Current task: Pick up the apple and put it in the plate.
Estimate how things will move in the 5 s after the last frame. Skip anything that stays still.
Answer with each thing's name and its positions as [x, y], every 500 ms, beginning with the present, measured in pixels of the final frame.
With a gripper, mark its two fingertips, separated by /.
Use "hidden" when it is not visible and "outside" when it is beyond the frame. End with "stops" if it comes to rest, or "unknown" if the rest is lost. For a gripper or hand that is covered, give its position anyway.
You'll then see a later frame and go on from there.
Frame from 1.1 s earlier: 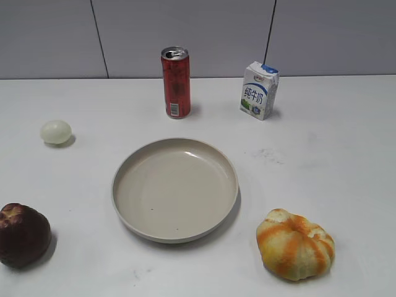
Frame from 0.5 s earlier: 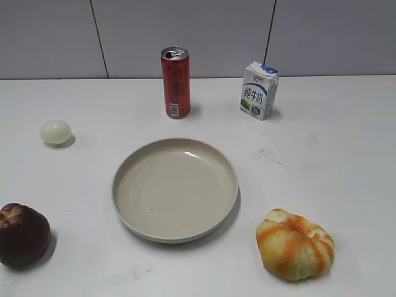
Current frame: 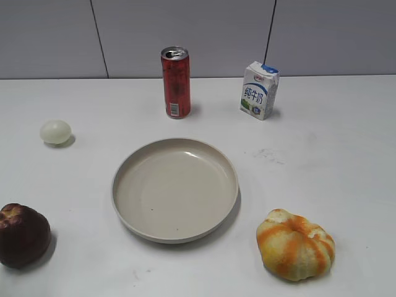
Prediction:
dark red apple: [23, 236] [29, 218] [35, 201] [41, 184] [133, 127] [164, 151] [163, 174] stops
robot's left gripper: outside outside/[21, 232] [12, 231]/[38, 255] [26, 181]/[53, 201] [125, 85]/[149, 105] [158, 150]/[177, 172] [155, 157]/[179, 182] [62, 96]/[91, 110] outside outside outside

